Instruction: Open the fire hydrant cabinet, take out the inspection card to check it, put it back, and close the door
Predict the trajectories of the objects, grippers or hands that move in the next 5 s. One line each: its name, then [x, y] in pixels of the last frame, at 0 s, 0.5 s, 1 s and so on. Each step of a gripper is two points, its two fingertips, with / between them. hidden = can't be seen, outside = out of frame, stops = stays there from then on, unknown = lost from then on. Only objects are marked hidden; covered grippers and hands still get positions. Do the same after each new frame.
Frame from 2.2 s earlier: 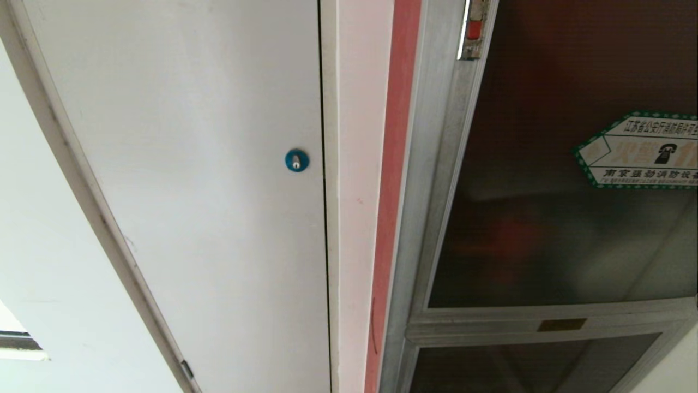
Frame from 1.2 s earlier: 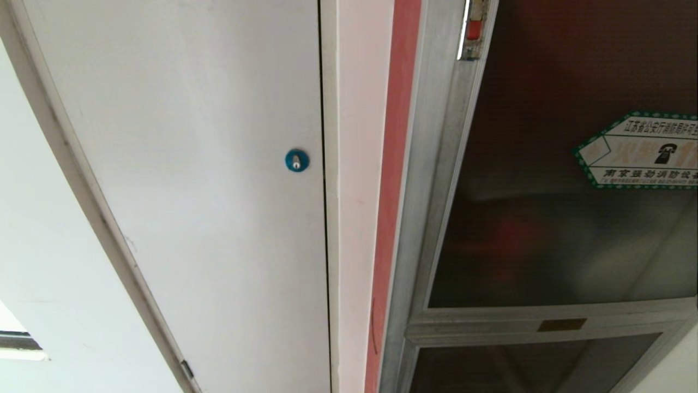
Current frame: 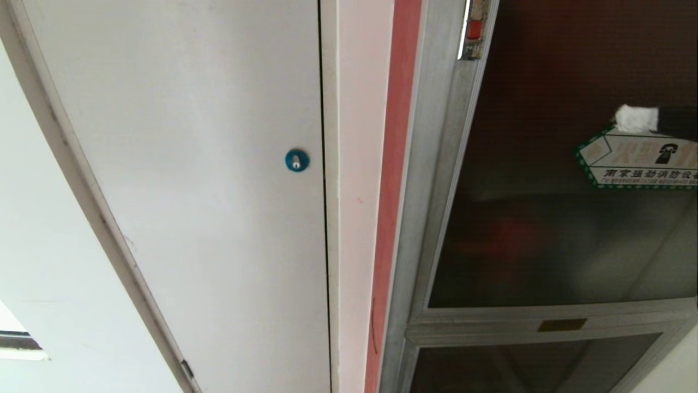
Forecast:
robot's right gripper: [626, 119]/[626, 119] [513, 44]/[514, 44] [485, 37]/[486, 37] [483, 37]/[484, 37] [488, 55]/[489, 55] [508, 38]/[508, 39] [508, 38]/[509, 38] [525, 27]/[545, 27] [497, 9]/[563, 13] [477, 10]/[559, 18] [464, 10]/[552, 19]

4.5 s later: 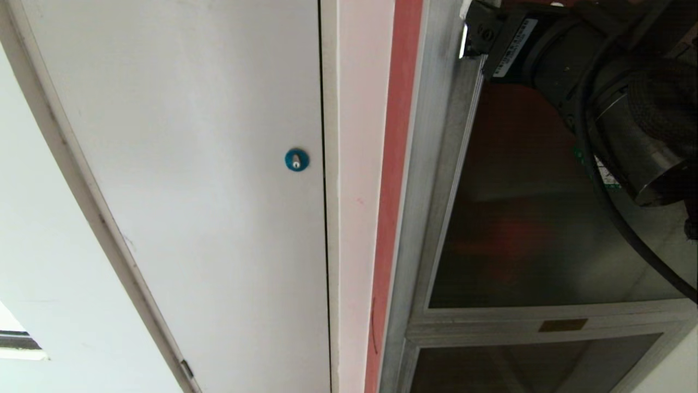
robot's right gripper: [478, 10]/[559, 18] [466, 10]/[553, 19] [479, 6]/[539, 12] [503, 9]/[510, 10] [511, 5]/[519, 6] outside/[547, 0] [563, 1]/[571, 2] [539, 15]/[578, 20] [515, 30]/[591, 36] [540, 79]/[609, 76] [670, 89]/[672, 89]

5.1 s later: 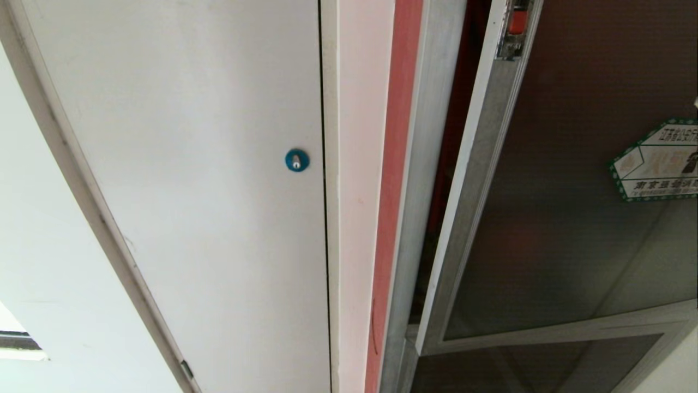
robot's left gripper: outside outside outside outside outside outside outside outside outside [20, 328]/[23, 330] [241, 163]/[242, 164]

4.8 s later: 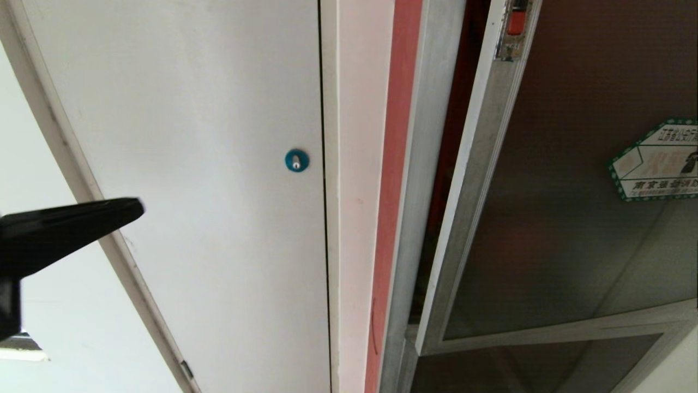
aluminium-framed glass cabinet door: [576, 177] [576, 177] [576, 177] [576, 177] [576, 177] [578, 178] [591, 191] [636, 268] [665, 336] [684, 379] [681, 374]
robot's left gripper: [150, 204]/[151, 206] [344, 156]/[345, 157] [430, 184]/[432, 185] [456, 190]/[458, 191] [458, 192]/[460, 193] [471, 196]/[473, 197] [502, 218]/[504, 220] [590, 271]/[595, 275] [643, 326]/[648, 330] [695, 364]/outside [547, 295]/[550, 299]

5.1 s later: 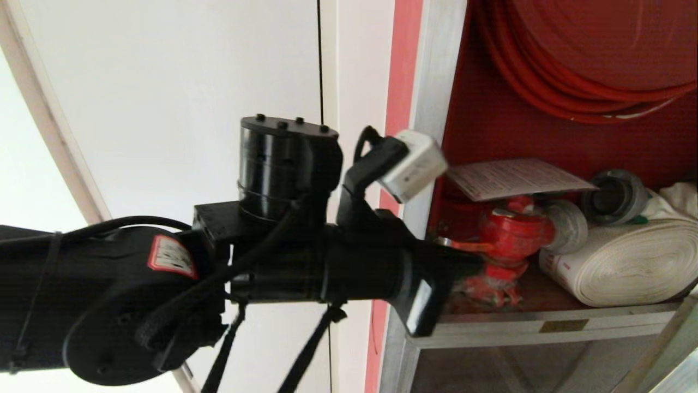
aluminium-framed glass cabinet door: [681, 373] [681, 373] [681, 373] [681, 373] [681, 373] [681, 373] [681, 373] [681, 373] [681, 373] [650, 316] [612, 188]
robot's left gripper: [489, 260]/[491, 262] [309, 201]/[310, 202] [166, 190]/[167, 191] [53, 241]/[56, 242] outside outside outside stops

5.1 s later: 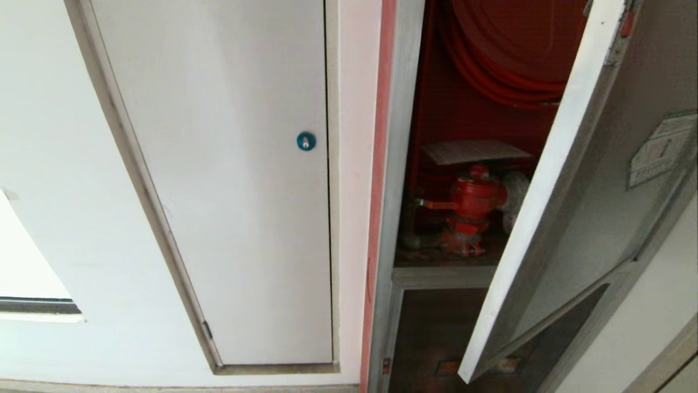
aluminium-framed glass cabinet door: [606, 170] [570, 137] [551, 123] stops
robot's right gripper: outside outside outside outside outside outside outside outside [635, 233]/[636, 232] [485, 191]/[486, 191] [459, 164]/[461, 164]

